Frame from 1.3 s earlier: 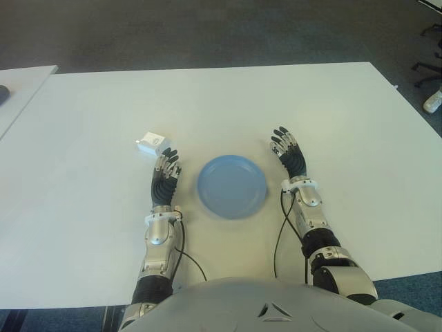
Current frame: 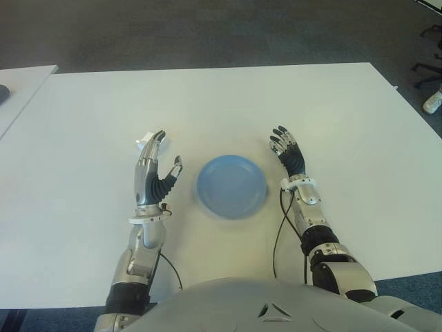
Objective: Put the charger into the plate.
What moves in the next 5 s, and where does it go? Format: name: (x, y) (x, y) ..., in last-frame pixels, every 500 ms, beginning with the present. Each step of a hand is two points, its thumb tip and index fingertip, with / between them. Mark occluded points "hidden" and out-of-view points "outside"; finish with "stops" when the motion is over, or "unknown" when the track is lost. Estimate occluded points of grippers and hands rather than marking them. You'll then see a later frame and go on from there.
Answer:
hand on the left: (179, 156)/(165, 133) (180, 154)/(165, 127) (182, 151)/(164, 120) (183, 149)/(164, 113) (181, 149)/(166, 115) (179, 150)/(167, 118) (177, 150)/(169, 120) (177, 154)/(171, 123) (176, 157)/(172, 126) (175, 159)/(171, 128) (172, 159)/(167, 128)
hand on the right: (271, 143)/(270, 137) (271, 142)/(270, 136) (271, 142)/(270, 135) (271, 141)/(271, 134) (271, 141)/(271, 134) (271, 141)/(272, 134) (271, 141)/(272, 134) (274, 140)/(276, 133) (278, 140)/(281, 133) (284, 140)/(288, 133) (288, 140)/(292, 133)

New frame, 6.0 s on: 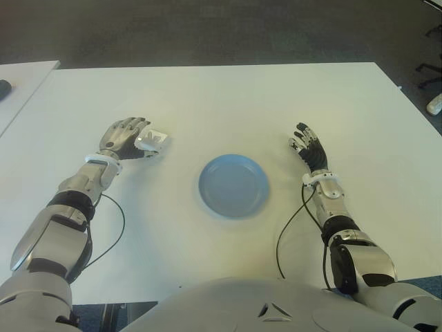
hand on the left: (158, 153)/(151, 122) (153, 149)/(144, 119) (152, 153)/(145, 122) (153, 154)/(151, 124) (157, 156)/(157, 128) (160, 157)/(164, 131) (160, 156)/(166, 130) (160, 153)/(165, 127) (160, 151)/(164, 124) (165, 153)/(168, 127) (170, 154)/(173, 129)
hand on the right: (290, 140)/(294, 133) (291, 140)/(295, 133) (293, 142)/(297, 135) (295, 145)/(298, 138) (295, 146)/(298, 139) (296, 146)/(298, 139) (295, 147)/(298, 140) (296, 149)/(299, 140) (297, 151)/(300, 141) (303, 159)/(304, 149) (309, 168)/(307, 158)

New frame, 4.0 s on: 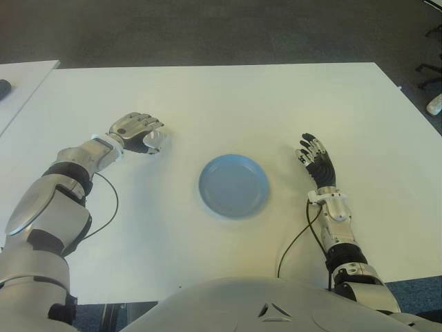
white charger: (157, 141) (160, 142) (163, 143) (166, 144) (170, 146) (172, 147) (172, 147) (171, 146) (170, 146) (166, 146) (162, 146)
hand on the left: (160, 151)/(164, 124) (165, 153)/(168, 127) (170, 154)/(173, 129) (175, 155)/(178, 132) (176, 154)/(182, 137) (177, 153)/(184, 138) (177, 152)/(185, 137) (176, 151)/(183, 136) (175, 151)/(182, 136) (170, 152)/(178, 137) (166, 153)/(174, 137)
hand on the right: (297, 151)/(300, 141) (303, 159)/(304, 149) (309, 168)/(307, 158) (315, 178)/(311, 167) (323, 191)/(317, 177) (328, 199)/(320, 184) (332, 204)/(323, 189) (336, 204)/(327, 189) (337, 200)/(328, 185) stops

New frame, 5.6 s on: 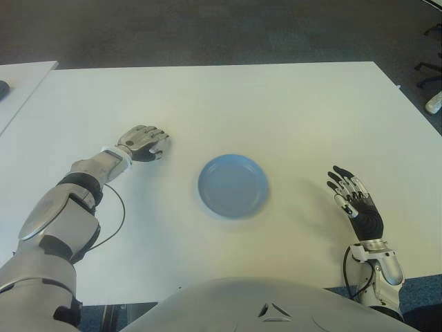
white charger: (157, 145) (150, 146) (143, 147) (141, 148) (136, 151) hidden hidden hidden hidden hidden (137, 160)
hand on the left: (161, 152)/(168, 136) (154, 151)/(162, 136) (147, 151)/(155, 136) (149, 151)/(152, 138) (146, 147)/(148, 136) (162, 148)/(155, 132) (170, 149)/(159, 129) (169, 149)/(157, 128) (168, 149)/(155, 126) (166, 148)/(153, 120) (164, 148)/(151, 114)
hand on the right: (336, 196)/(327, 182) (336, 196)/(327, 183) (340, 199)/(330, 184) (347, 200)/(336, 186) (356, 198)/(343, 185) (361, 190)/(347, 181) (363, 184)/(350, 177) (360, 177)/(347, 170) (355, 170)/(343, 165) (345, 164)/(336, 159) (336, 158)/(328, 154)

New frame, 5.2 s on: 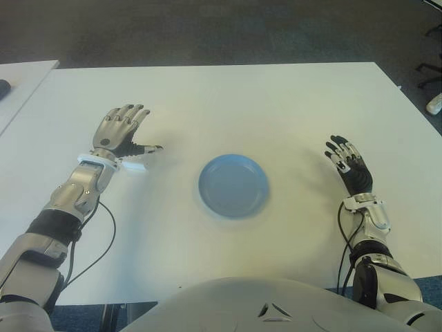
hand on the left: (163, 148)/(150, 111) (155, 148)/(141, 113) (143, 157)/(129, 123) (142, 170)/(129, 136) (148, 181)/(136, 148) (149, 184)/(139, 151) (150, 182)/(141, 149) (148, 180)/(138, 147) (145, 175)/(134, 141) (141, 170)/(131, 135) (142, 164)/(129, 127)

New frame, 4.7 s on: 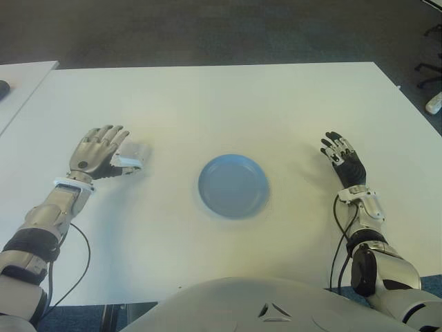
hand on the left: (140, 168)/(129, 133) (143, 161)/(129, 124) (141, 157)/(126, 120) (139, 156)/(123, 120) (140, 160)/(126, 126) (140, 163)/(127, 131) (145, 165)/(133, 134) (148, 170)/(137, 139) (149, 172)/(138, 140) (150, 170)/(136, 142) (151, 169)/(134, 146)
hand on the right: (327, 149)/(320, 149) (327, 149)/(320, 149) (326, 149)/(320, 149) (326, 150)/(320, 149) (326, 150)/(320, 149) (327, 151)/(320, 149) (329, 152)/(321, 150) (330, 154)/(323, 152) (333, 157)/(325, 153) stops

